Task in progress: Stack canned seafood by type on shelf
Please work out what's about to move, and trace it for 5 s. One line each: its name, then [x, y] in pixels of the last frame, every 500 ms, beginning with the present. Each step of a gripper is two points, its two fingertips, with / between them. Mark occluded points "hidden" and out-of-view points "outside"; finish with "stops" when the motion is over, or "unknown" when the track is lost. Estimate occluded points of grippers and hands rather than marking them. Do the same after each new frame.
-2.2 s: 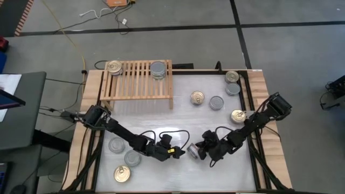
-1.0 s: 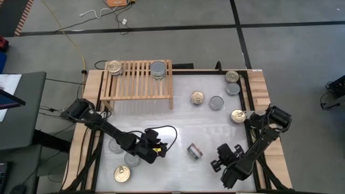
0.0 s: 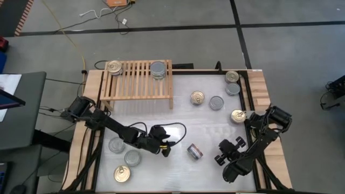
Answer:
gold-lidded seafood can: [195, 152] [195, 152] [195, 152] [195, 152] [195, 152] [195, 152] [194, 151] [186, 140] [174, 122] [161, 104] hidden
robot's left gripper: [171, 135]/[175, 141] [171, 135]/[175, 141] [172, 137]/[176, 145] [172, 133]/[178, 144] [188, 134]/[189, 150] [204, 149]/[198, 162] [203, 149]/[195, 159] [199, 149]/[193, 156] [196, 154]/[192, 160] [165, 108]/[165, 115] [121, 75]/[127, 79]
robot's right gripper: [223, 144]/[223, 144] [219, 141]/[219, 141] [217, 140]/[217, 139] stops

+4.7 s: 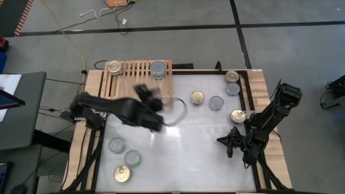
gold-lidded seafood can: [156, 97] hidden hidden hidden hidden hidden [115, 62] hidden hidden hidden hidden
robot's left gripper: [151, 89]/[153, 96] [109, 69]/[115, 73] [113, 58]/[117, 63] [111, 57]/[115, 61] [111, 57]/[115, 61] [111, 56]/[116, 62] [110, 60]/[116, 67] [106, 63]/[112, 71] [103, 68]/[110, 75] [105, 63]/[112, 70] [106, 63]/[115, 69]

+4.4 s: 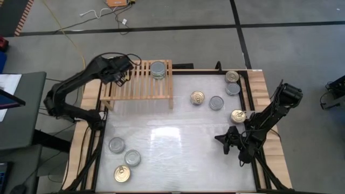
silver seafood can: [217, 103] [217, 103] [217, 103] [217, 103] [217, 103] [217, 103] [213, 104] [205, 119] [196, 140] [187, 145] [187, 145]
robot's left gripper: [106, 65]/[113, 72] [104, 61]/[112, 67] [128, 79]/[135, 85] [150, 115]/[154, 124] [164, 137]/[166, 146] [171, 140]/[172, 149] [170, 139]/[172, 149] [170, 138]/[172, 148] [173, 138]/[174, 148] stops
robot's right gripper: [214, 137]/[214, 137] [214, 137]/[214, 137] [214, 137]/[214, 137] [213, 138]/[213, 137] [211, 136]/[211, 135] [198, 125]/[198, 125] [216, 101]/[216, 101] [201, 123]/[202, 123] [195, 139]/[195, 139] [183, 144]/[184, 144] [207, 136]/[207, 135]

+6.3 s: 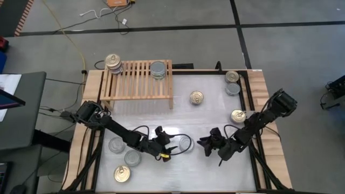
robot's left gripper: [175, 137]/[178, 146] [175, 137]/[178, 146] [174, 138]/[178, 145] [174, 140]/[179, 143] [172, 140]/[178, 142] [173, 141]/[179, 143] [173, 141]/[179, 143] [173, 145]/[179, 146] [175, 146]/[181, 147] [175, 148]/[182, 148] [182, 150]/[188, 150]
robot's right gripper: [197, 142]/[199, 139] [191, 143]/[195, 139] [188, 144]/[191, 141] [188, 143]/[191, 141] [189, 143]/[191, 141] [189, 143]/[191, 141] [189, 142]/[190, 141] [190, 141]/[190, 141] [190, 141]/[190, 141] [191, 141]/[191, 141] [193, 142]/[193, 142]

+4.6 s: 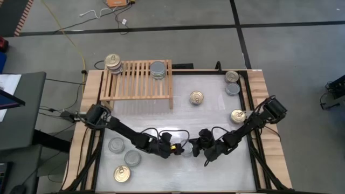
silver seafood can: [187, 149] [188, 149] [189, 148] [189, 149] [190, 147] [190, 121] [171, 89] [167, 86] [164, 86] [161, 86] [160, 85]
robot's left gripper: [178, 150]/[184, 151] [182, 149]/[189, 149] [184, 148]/[190, 148] [186, 148]/[189, 149] [187, 146]/[190, 147] [187, 119]/[190, 120] [168, 89]/[171, 88] [164, 86]/[167, 85] [159, 86]/[163, 85] stops
robot's right gripper: [191, 141]/[191, 141] [193, 143]/[193, 142] [192, 142]/[192, 142] [192, 143]/[192, 142] [201, 143]/[203, 140] [205, 141]/[207, 139] stops

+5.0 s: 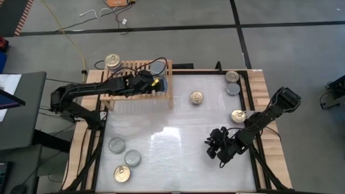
robot's left gripper: [157, 85]/[162, 84] [154, 86]/[162, 85] [154, 90]/[162, 89] [150, 92]/[157, 91] [149, 91]/[157, 90] [152, 89]/[160, 88] [150, 89]/[158, 91] [150, 116]/[156, 123] [149, 133]/[153, 141] [162, 149]/[163, 159] [169, 153]/[169, 163]
robot's right gripper: [204, 142]/[206, 139] [204, 142]/[206, 139] [204, 142]/[206, 139] [204, 142]/[206, 139] [204, 142]/[206, 139] [204, 142]/[206, 139] [205, 142]/[207, 139] [205, 142]/[207, 139] [204, 141]/[206, 139] [206, 128]/[206, 128] [228, 97]/[228, 97]

